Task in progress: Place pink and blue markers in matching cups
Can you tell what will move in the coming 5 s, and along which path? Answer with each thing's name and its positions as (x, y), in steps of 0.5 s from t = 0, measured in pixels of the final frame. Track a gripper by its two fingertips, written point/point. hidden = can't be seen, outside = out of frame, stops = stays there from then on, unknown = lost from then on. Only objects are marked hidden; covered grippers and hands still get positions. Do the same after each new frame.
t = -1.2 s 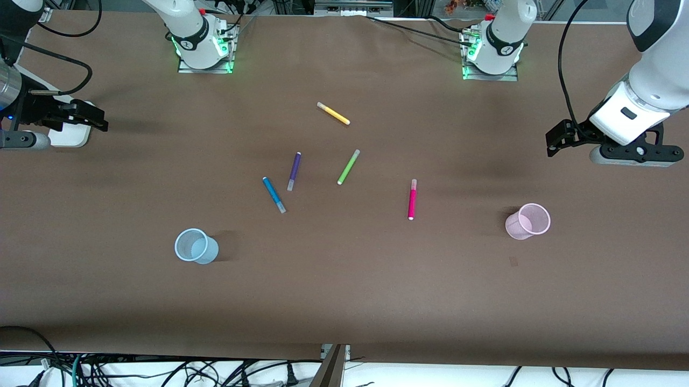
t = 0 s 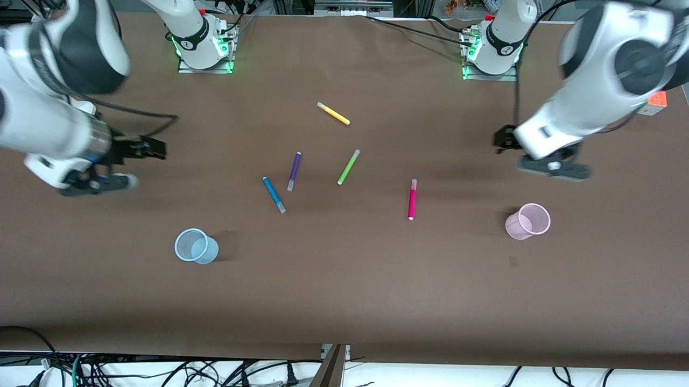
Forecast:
blue marker: (273, 195) (273, 195) (273, 195) hidden hidden hidden hidden (211, 238) (204, 242) (197, 246) (198, 248)
pink marker: (412, 199) (412, 199) (412, 199) (420, 200) (429, 200) (449, 203) (506, 212) hidden hidden (532, 223) (534, 220)
robot's left gripper: (499, 150)/(537, 158) (421, 178)/(450, 187) (396, 181)/(422, 189) (404, 185)/(419, 190) (411, 188)/(416, 189) (457, 180)/(463, 182) (549, 191)/(555, 195) (561, 192)/(565, 197) (554, 196)/(558, 201) (547, 191)/(563, 213) (545, 187)/(574, 214)
robot's right gripper: (125, 162)/(163, 157) (214, 200)/(245, 189) (245, 213)/(273, 202) (261, 217)/(287, 205) (269, 215)/(285, 207) (275, 216)/(280, 214) (253, 229)/(257, 225) (216, 242)/(219, 236) (209, 249)/(211, 242) (203, 255)/(208, 237) (188, 251)/(204, 221)

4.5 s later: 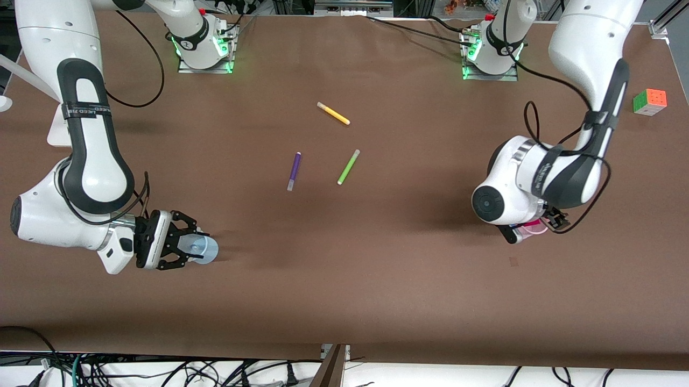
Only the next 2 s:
robot's left gripper: (547, 190)/(565, 214) (544, 186)/(574, 213) (550, 175)/(588, 199) (560, 167)/(605, 173) (551, 150)/(595, 155)
robot's right gripper: (203, 255)/(208, 237) (186, 249)/(202, 221) (154, 223)/(181, 206) (123, 188)/(160, 179) (75, 137)/(118, 130)

